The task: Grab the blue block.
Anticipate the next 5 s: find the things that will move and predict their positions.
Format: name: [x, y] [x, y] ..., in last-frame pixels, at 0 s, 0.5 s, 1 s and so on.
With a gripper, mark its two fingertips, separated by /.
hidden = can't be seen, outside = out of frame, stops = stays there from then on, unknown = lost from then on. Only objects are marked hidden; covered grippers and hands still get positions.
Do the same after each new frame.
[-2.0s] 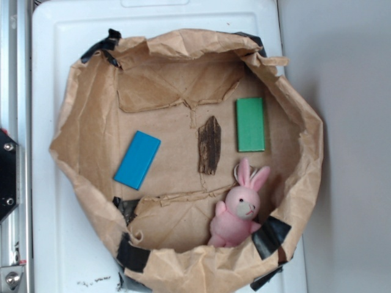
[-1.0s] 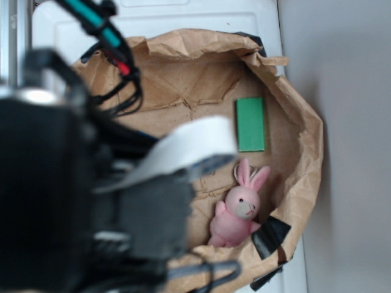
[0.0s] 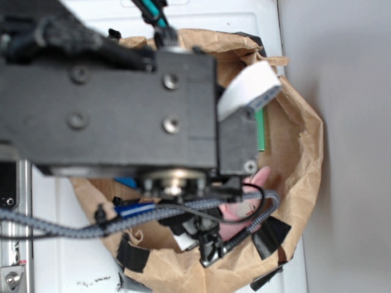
blue block: [137, 160] [137, 160] [137, 160] [137, 160] [137, 165] [135, 169] [139, 168] stops
robot's right gripper: [149, 147]/[193, 208] [177, 129]/[219, 179] [161, 124]/[202, 168] [148, 125]/[190, 164] [167, 126]/[202, 162] [168, 134]/[190, 155] [173, 161]/[186, 173] [167, 154]/[187, 174] [155, 123]/[196, 163] [155, 113]/[195, 152] [137, 118]/[176, 155]

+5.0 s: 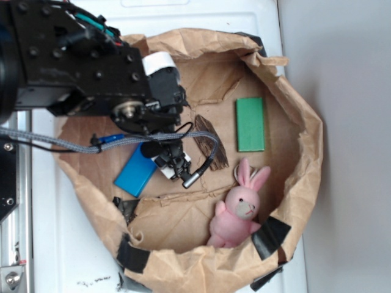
blue block: [139, 168] [144, 169] [150, 168] [144, 171] [141, 173] [141, 173] [141, 173] [141, 173] [142, 174] stops
robot's right gripper: [137, 118]/[176, 155] [155, 133]/[191, 169] [175, 141]/[200, 165] [179, 151]/[191, 162] [174, 152]/[190, 166] [163, 133]/[202, 162] [142, 130]/[187, 162] [136, 133]/[173, 172] [148, 128]/[172, 175] [141, 139]/[139, 195] [134, 145]/[113, 196]

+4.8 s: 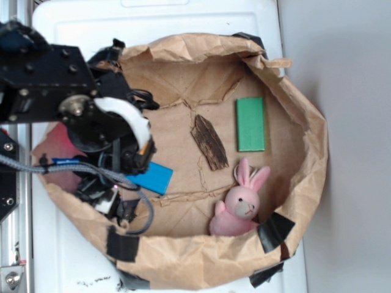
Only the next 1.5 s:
blue block: [144, 175] [145, 176] [145, 178] [149, 181]
robot's right gripper: [138, 145]/[119, 198] [132, 149]/[113, 199] [150, 168]/[137, 214] [150, 179]/[139, 217]

